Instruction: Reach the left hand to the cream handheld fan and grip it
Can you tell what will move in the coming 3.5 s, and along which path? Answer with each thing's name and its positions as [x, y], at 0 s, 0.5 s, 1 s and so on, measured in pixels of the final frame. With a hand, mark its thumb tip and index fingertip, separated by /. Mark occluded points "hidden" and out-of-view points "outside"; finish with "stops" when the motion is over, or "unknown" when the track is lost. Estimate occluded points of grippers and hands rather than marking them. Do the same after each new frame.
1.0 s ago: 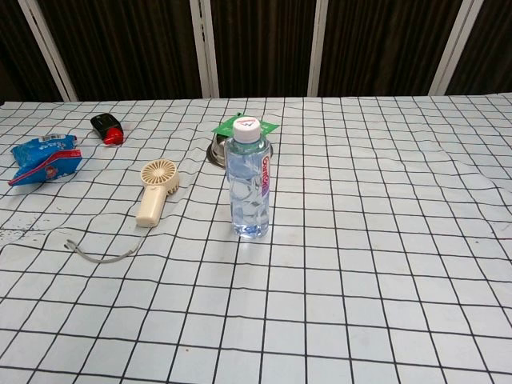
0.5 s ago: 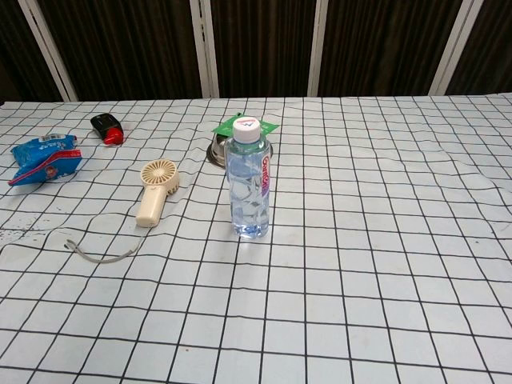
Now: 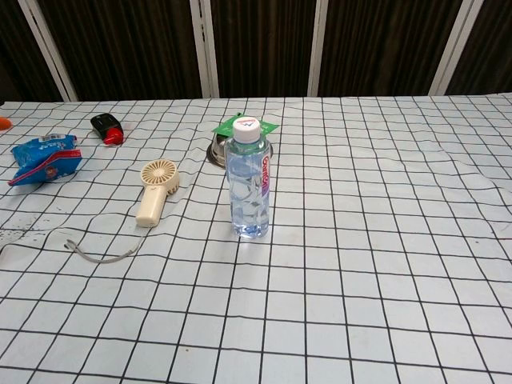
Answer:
left robot hand with orange fingertips: [0, 168]/[11, 126] [91, 204]/[124, 169] [122, 209]/[148, 182] [128, 210]/[152, 186] [130, 210]/[153, 187] [130, 213]/[155, 189] [131, 214]/[155, 184] [131, 213]/[155, 177]

